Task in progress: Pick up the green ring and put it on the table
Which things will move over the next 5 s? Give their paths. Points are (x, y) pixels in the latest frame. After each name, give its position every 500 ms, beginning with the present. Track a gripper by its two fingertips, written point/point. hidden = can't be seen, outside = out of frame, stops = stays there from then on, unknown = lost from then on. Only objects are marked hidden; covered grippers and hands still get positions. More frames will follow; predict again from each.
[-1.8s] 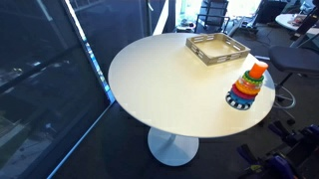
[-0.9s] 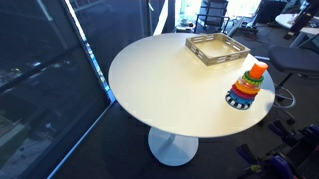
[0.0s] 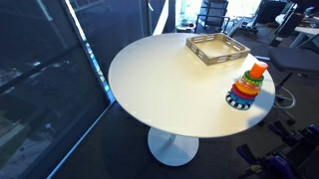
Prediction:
gripper: (278, 35)/(273, 46) (284, 43)/(281, 55) (277, 52)/(269, 62) (274, 52)/(262, 61) (274, 54)/(262, 62) (269, 60)/(257, 69) (263, 65)/(251, 74) (261, 66)/(250, 76) (261, 67)/(250, 77) (259, 71)/(250, 80) (257, 72)/(249, 79)

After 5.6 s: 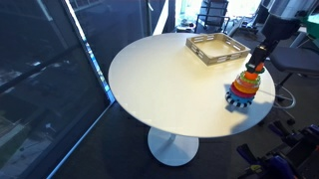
green ring: (255, 68) (263, 58) (271, 47) (269, 53) (264, 62) (260, 69) (256, 73) hidden hidden hidden hidden
gripper: (258, 65)/(250, 72) (265, 54)/(256, 61) (275, 45)/(265, 49) (277, 55)/(266, 59) (272, 66)/(261, 69) (265, 66)/(255, 70) (260, 69)/(251, 73) (260, 73)/(250, 77) (261, 74)/(249, 78) (262, 72)/(249, 77) (264, 66)/(250, 72)

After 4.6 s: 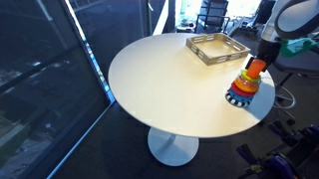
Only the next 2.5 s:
gripper: (262, 72)/(249, 77) (264, 64)/(250, 69) (266, 54)/(253, 60) (273, 46)/(259, 52) (289, 41)/(275, 48) (300, 38)/(285, 46)

